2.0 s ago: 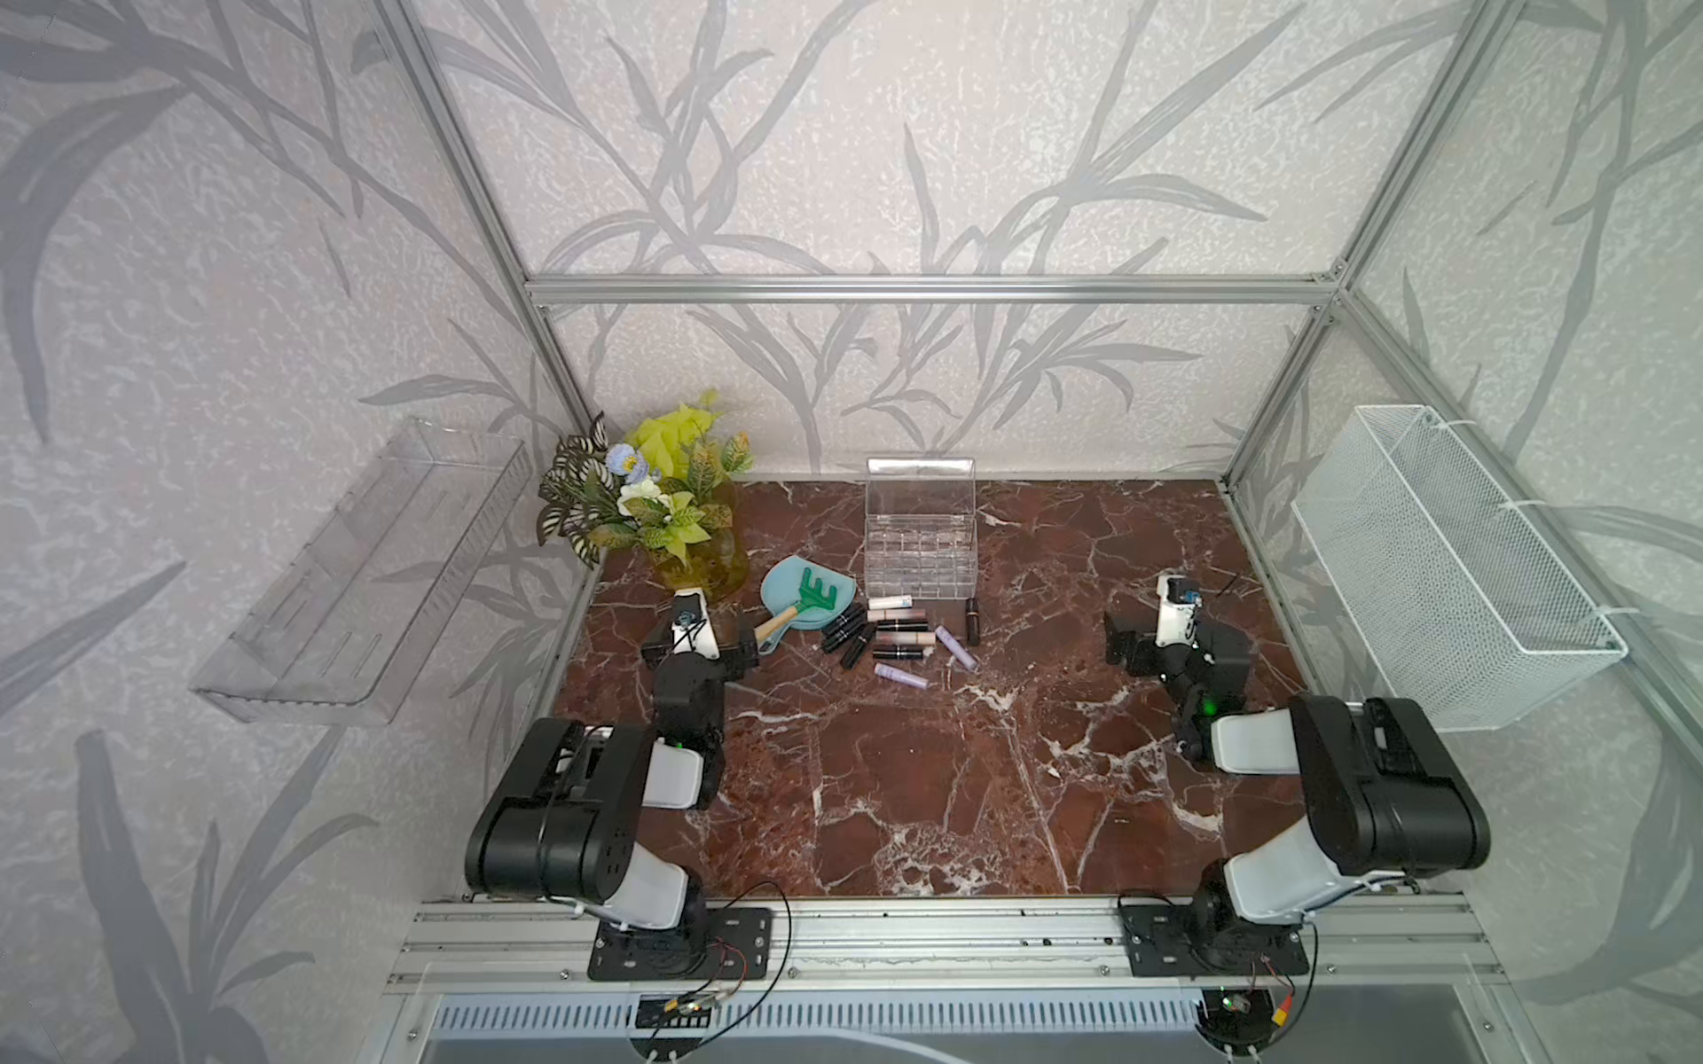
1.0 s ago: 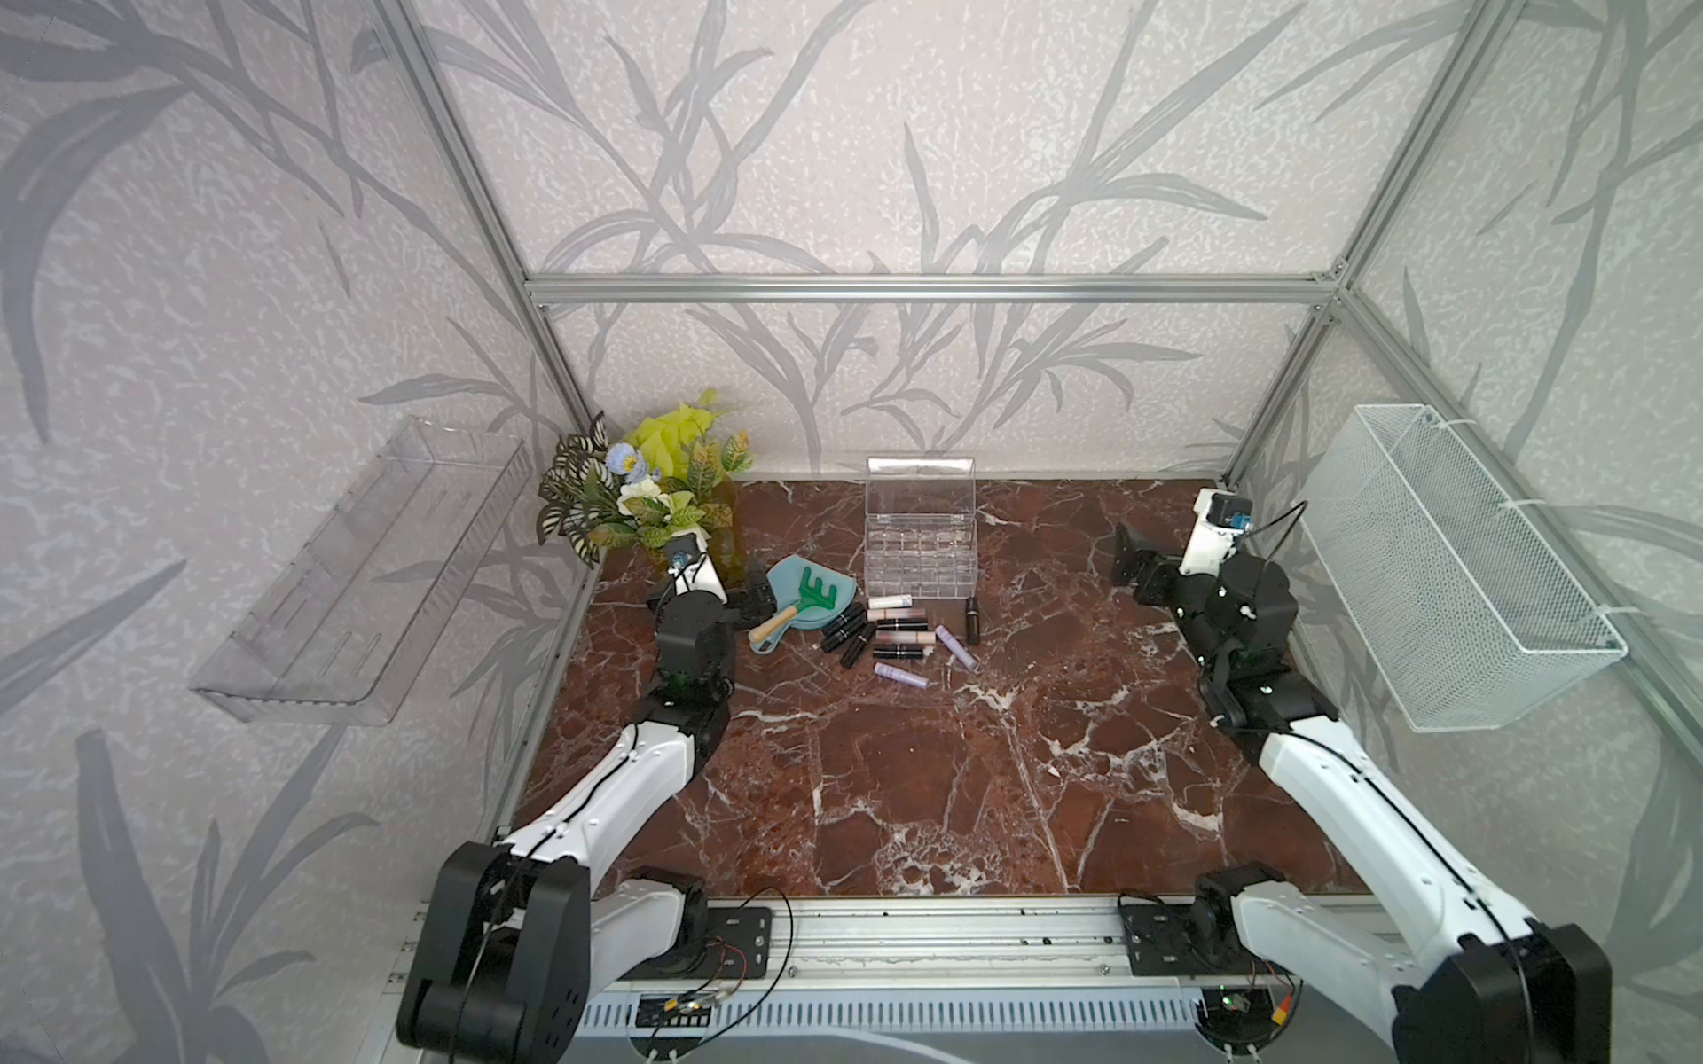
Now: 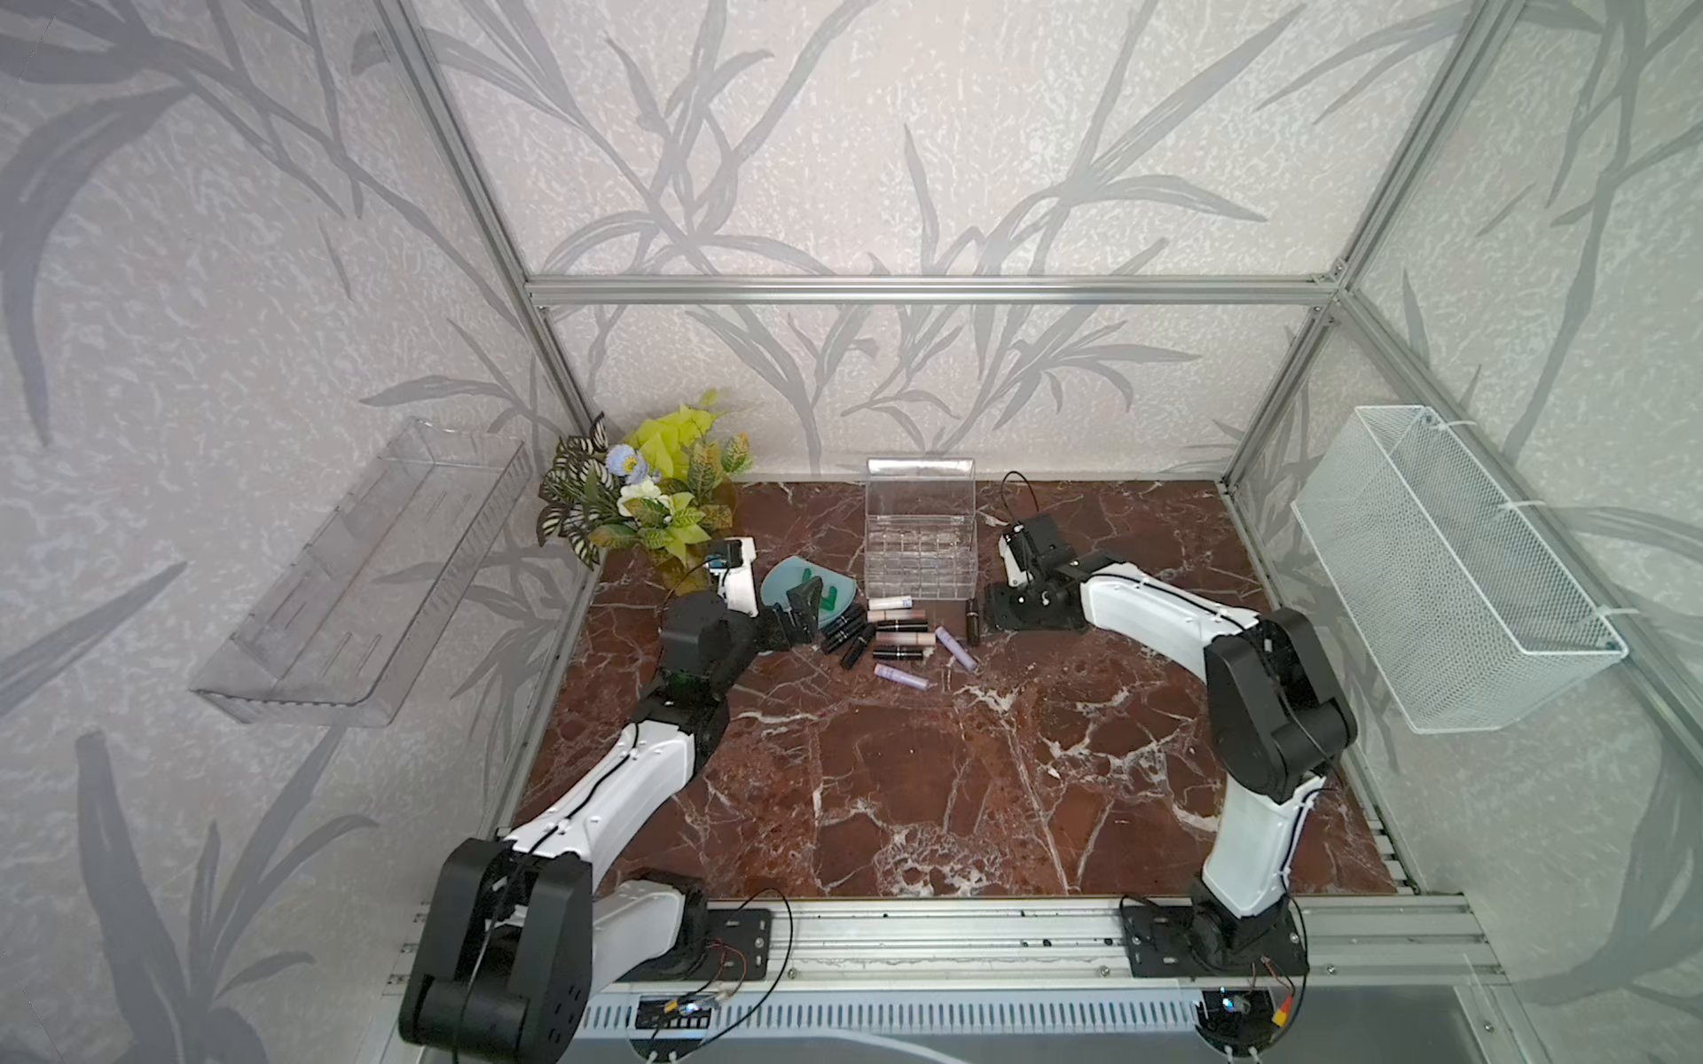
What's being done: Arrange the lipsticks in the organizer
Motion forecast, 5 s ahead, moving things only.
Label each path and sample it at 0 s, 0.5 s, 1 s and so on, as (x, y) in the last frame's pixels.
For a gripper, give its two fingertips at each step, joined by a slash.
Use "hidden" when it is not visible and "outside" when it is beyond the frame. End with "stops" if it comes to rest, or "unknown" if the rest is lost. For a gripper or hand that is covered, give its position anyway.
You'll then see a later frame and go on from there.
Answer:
black lipstick: (971, 620) (971, 620) (971, 620) (974, 620) (1014, 628) (966, 606) (939, 606) (930, 601) (924, 591) (921, 585) hidden
robot's left gripper: (760, 580)/(820, 582) (766, 579)/(824, 582) (767, 577)/(826, 581) (771, 577)/(829, 582) (788, 562)/(839, 569) (863, 554)/(885, 560) (915, 574)/(930, 586) (927, 584)/(935, 592) (929, 587)/(933, 590) (889, 526)/(900, 529) (866, 511)/(878, 514)
robot's right gripper: (983, 613)/(1016, 611) (965, 621)/(996, 619) (965, 621)/(990, 618) (977, 625)/(992, 623) (1009, 633)/(1020, 632) (963, 624)/(971, 623) (936, 619)/(941, 617) (926, 620)/(932, 617) (926, 622)/(934, 618) (934, 613)/(971, 600) (953, 611)/(993, 599)

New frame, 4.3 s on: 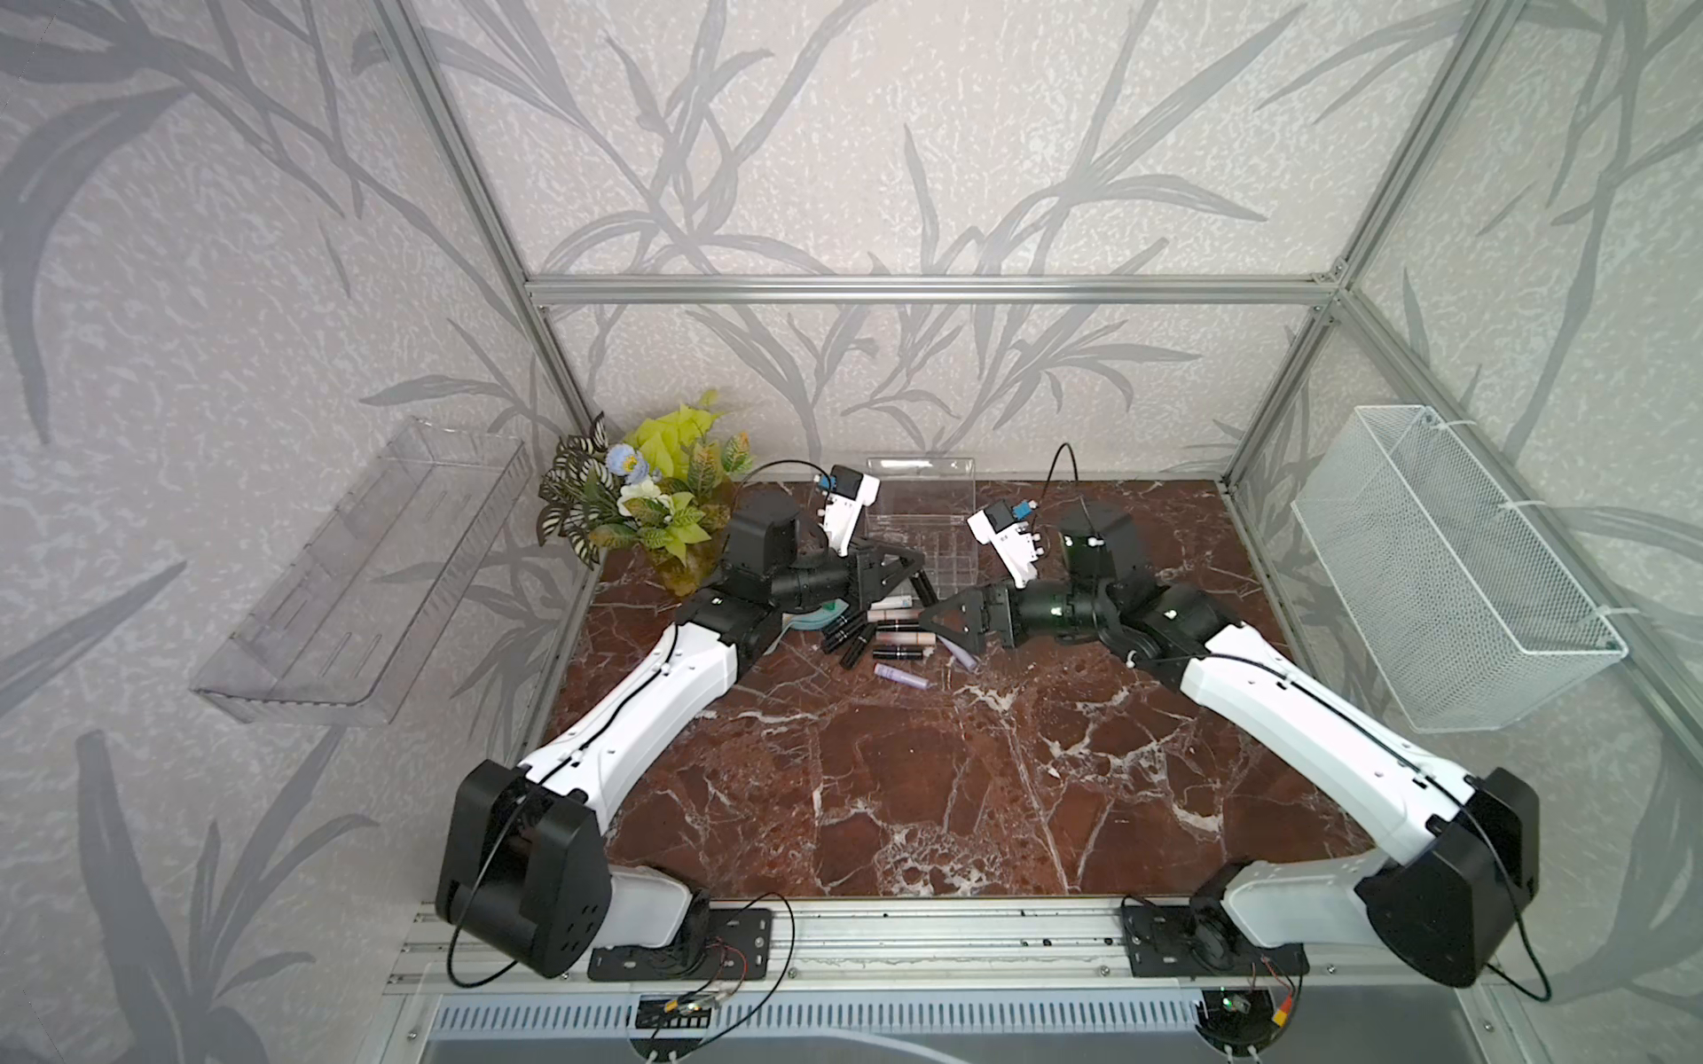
black lipstick: (921, 585) hidden hidden hidden hidden hidden hidden (876, 543) stops
robot's left gripper: (912, 554)/(920, 557) (867, 519)/(879, 522) (874, 502)/(886, 505) (874, 511)/(885, 514) (875, 509)/(886, 512) (874, 515)/(886, 519) (869, 517)/(906, 527) (868, 555)/(906, 561) (880, 566)/(916, 575) stops
robot's right gripper: (923, 618)/(956, 604) (944, 613)/(984, 601) (957, 616)/(996, 607) (954, 612)/(991, 603) (955, 610)/(991, 601) (956, 616)/(992, 608) (973, 637)/(1018, 626) (963, 644)/(1000, 632) (951, 660)/(984, 649) (955, 655)/(978, 647) (975, 669)/(984, 667)

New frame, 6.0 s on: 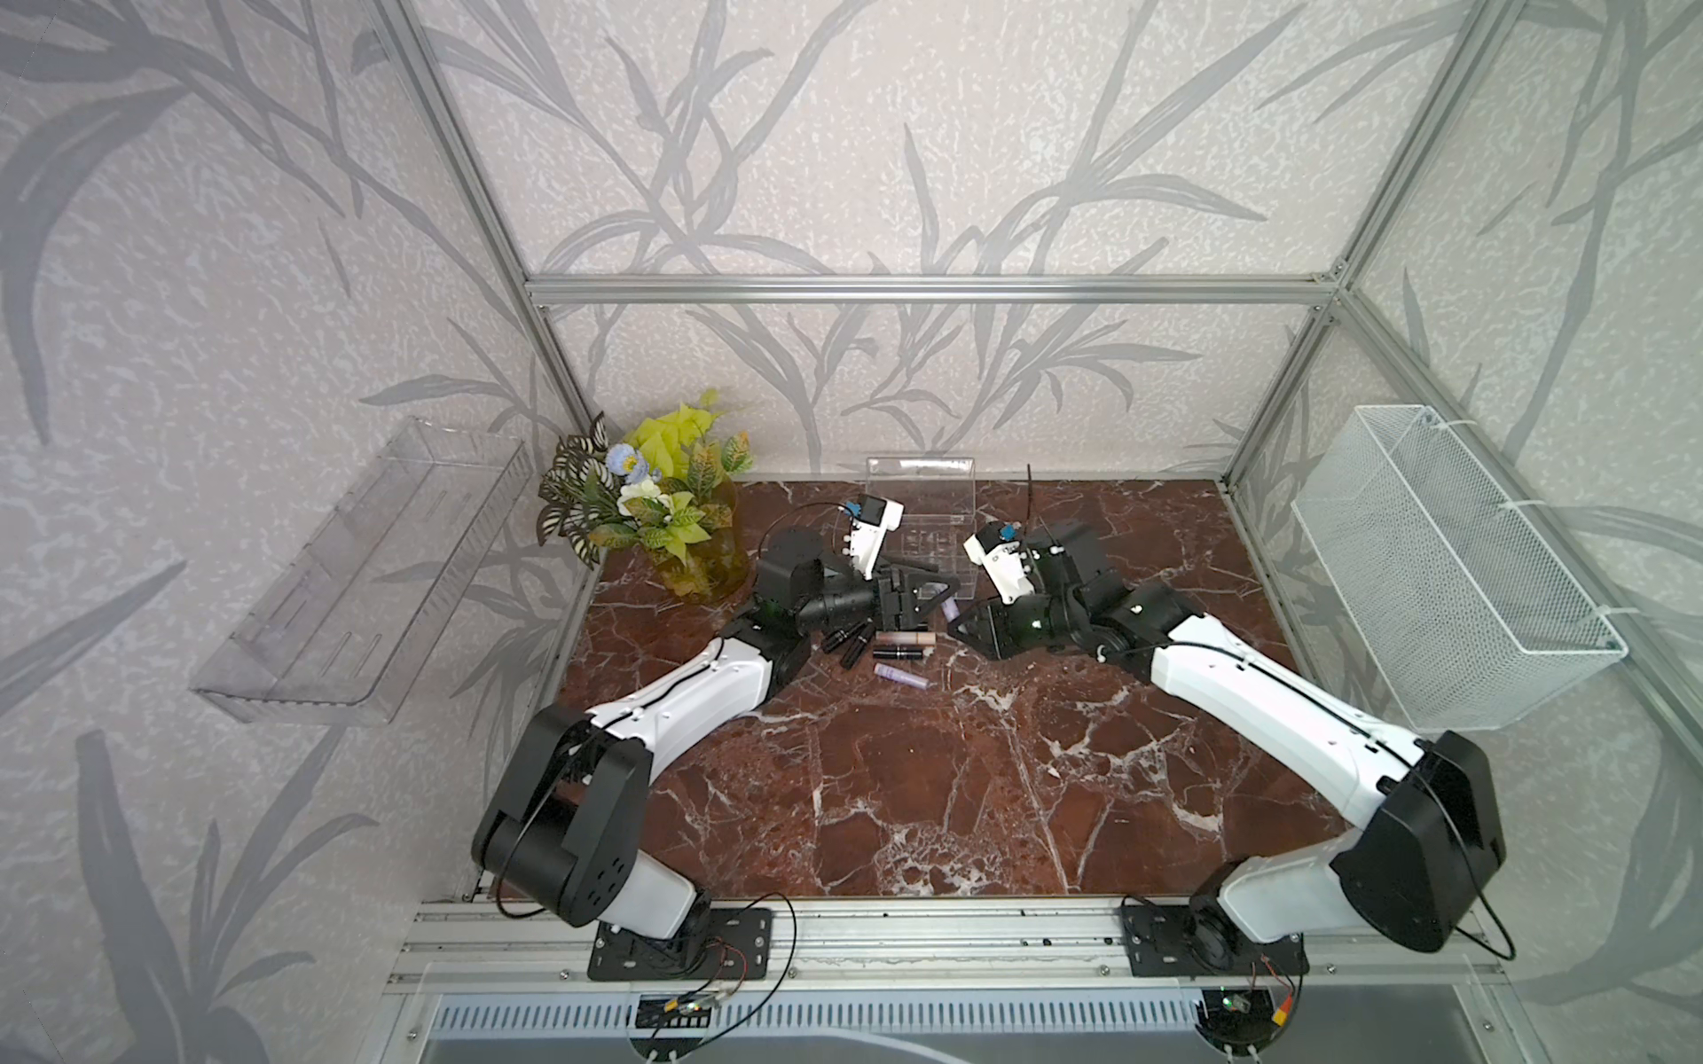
robot's left gripper: (935, 570)/(956, 583) (943, 577)/(958, 587) (951, 582)/(960, 590) (953, 581)/(961, 588) (956, 581)/(960, 585) (937, 553)/(944, 557) (891, 515)/(901, 518) stops
robot's right gripper: (949, 628)/(956, 626) (949, 625)/(956, 623) (958, 616)/(964, 613) (956, 621)/(963, 617) (958, 619)/(966, 615) (943, 627)/(988, 609) stops

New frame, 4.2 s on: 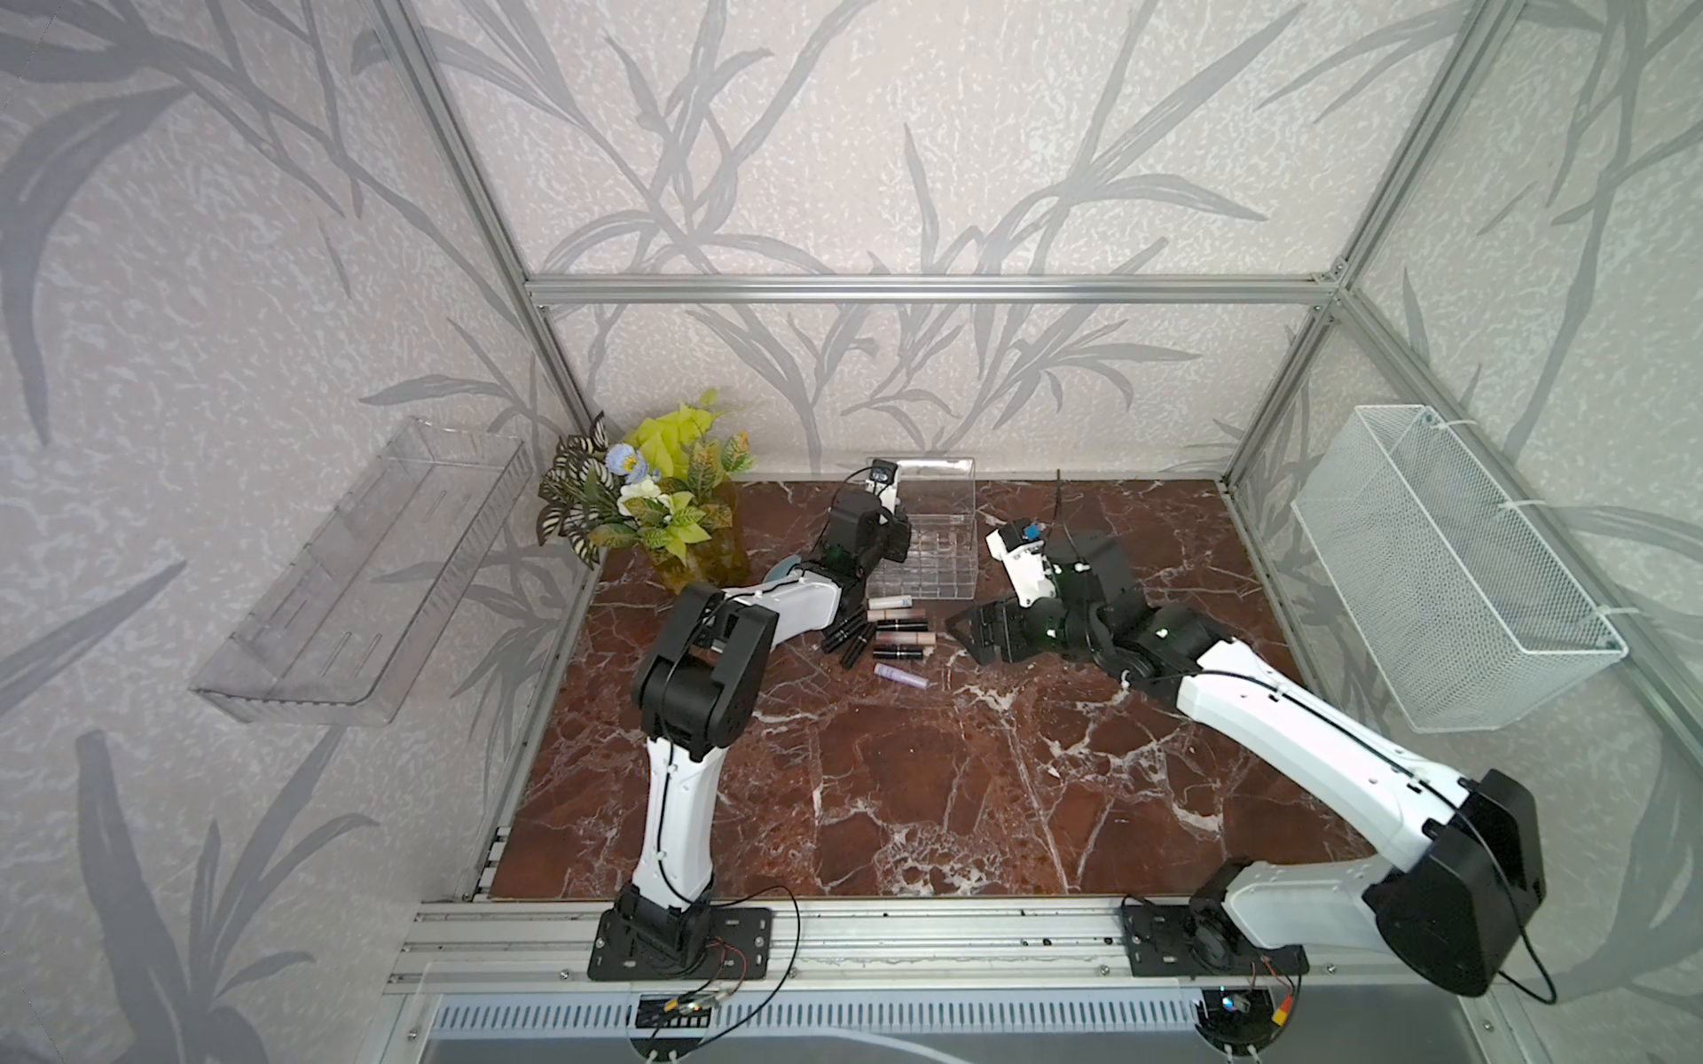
lilac lipstick: (902, 676) (902, 676) (902, 676) (902, 676) (902, 676) (902, 676) (902, 676) (904, 676) (924, 665) (935, 639) (931, 635)
robot's left gripper: (891, 505)/(901, 508) (889, 508)/(903, 512) (878, 521)/(902, 526) (816, 550)/(843, 551) (800, 588)/(823, 589) (802, 588)/(823, 589) (802, 588)/(823, 589) (801, 588)/(822, 589) (807, 587)/(835, 589) (876, 575)/(909, 584) (908, 601)/(923, 608)
robot's right gripper: (949, 622)/(995, 607) (948, 623)/(994, 608) (945, 626)/(991, 611) (925, 669)/(967, 646) (902, 673)/(939, 650) (902, 687)/(930, 666) (898, 690)/(920, 674) (908, 691)/(916, 684) (936, 696)/(943, 690) (938, 656)/(945, 652) (937, 647)/(943, 642)

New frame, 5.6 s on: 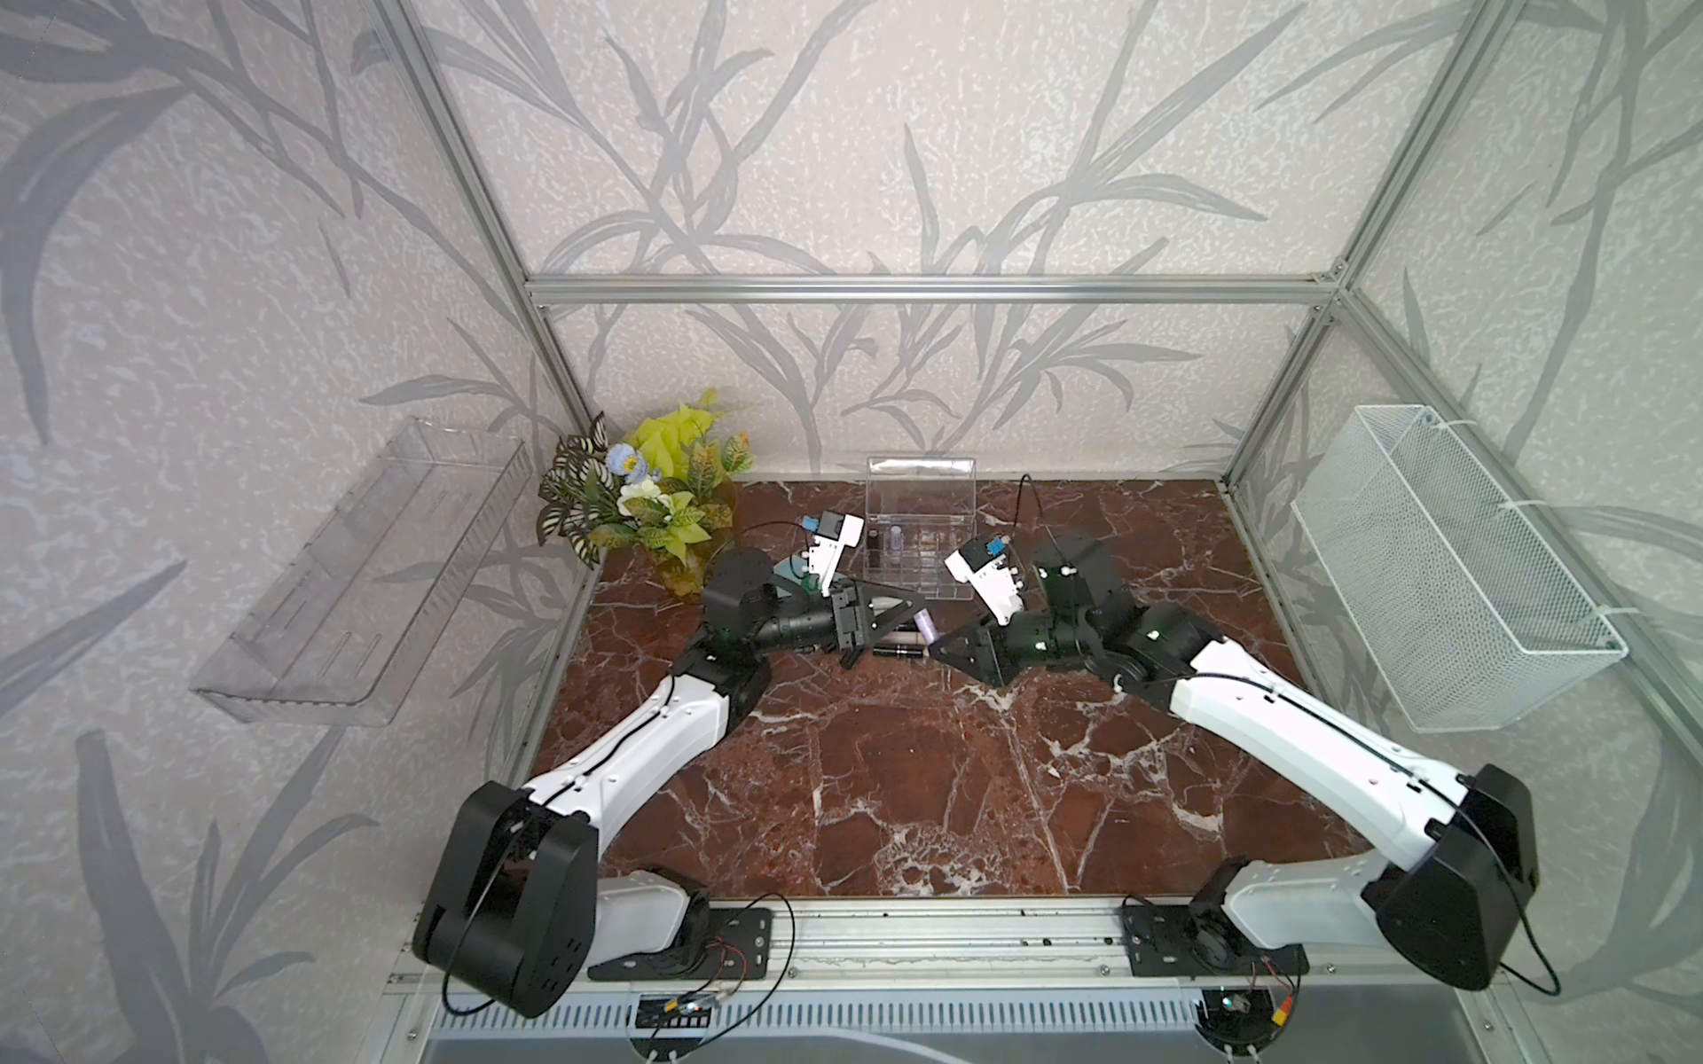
lilac lipstick: (926, 630) (926, 630) (923, 625) (894, 567) hidden hidden hidden hidden (913, 540) stops
robot's left gripper: (916, 599)/(923, 603) (921, 604)/(925, 607) (918, 599)/(923, 601) (891, 541)/(900, 544) (913, 506)/(922, 510) (912, 516)/(921, 519) (915, 505)/(924, 508) (912, 512)/(925, 517) (883, 522)/(918, 534) (809, 584)/(848, 586) (792, 585)/(831, 585)
robot's right gripper: (931, 650)/(936, 646) (930, 650)/(935, 645) (923, 655)/(950, 636) (933, 641)/(967, 620) (953, 639)/(988, 622) (961, 636)/(995, 622) (971, 632)/(1004, 618) (972, 633)/(1005, 620) (965, 653)/(1001, 639) (913, 664)/(945, 645) (889, 662)/(919, 642)

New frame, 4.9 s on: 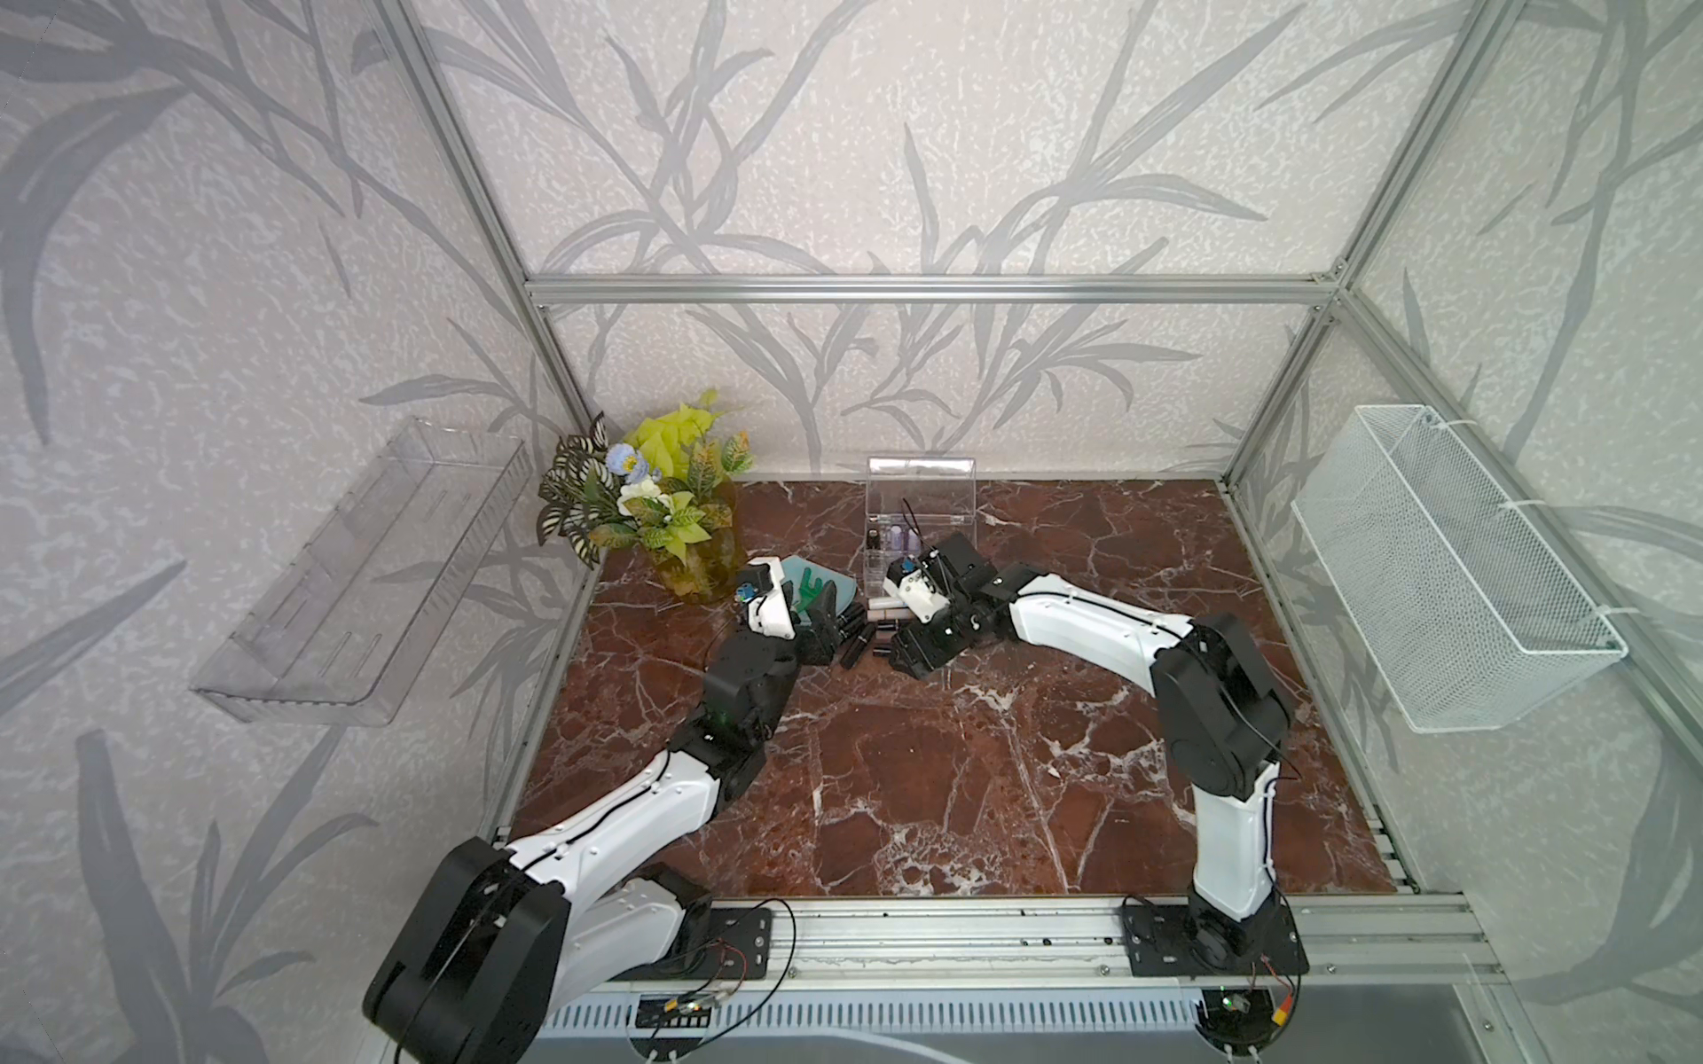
glossy black and silver lipstick: (899, 654) (899, 654) (899, 654) (899, 654) (899, 654) hidden (905, 668) (909, 632) (910, 614) stops
robot's left gripper: (793, 585)/(832, 585) (791, 584)/(831, 584) (791, 583)/(831, 583) (791, 584)/(831, 583) (791, 584)/(831, 583) (791, 585)/(831, 585) (799, 580)/(855, 583) (864, 543)/(904, 554) (902, 590)/(921, 595) stops
robot's right gripper: (891, 662)/(921, 642) (882, 661)/(912, 642) (881, 665)/(911, 646) (891, 682)/(913, 666) (893, 688)/(908, 676) (890, 679)/(904, 668) (924, 701)/(933, 694) (920, 649)/(929, 643) (916, 636)/(925, 630) stops

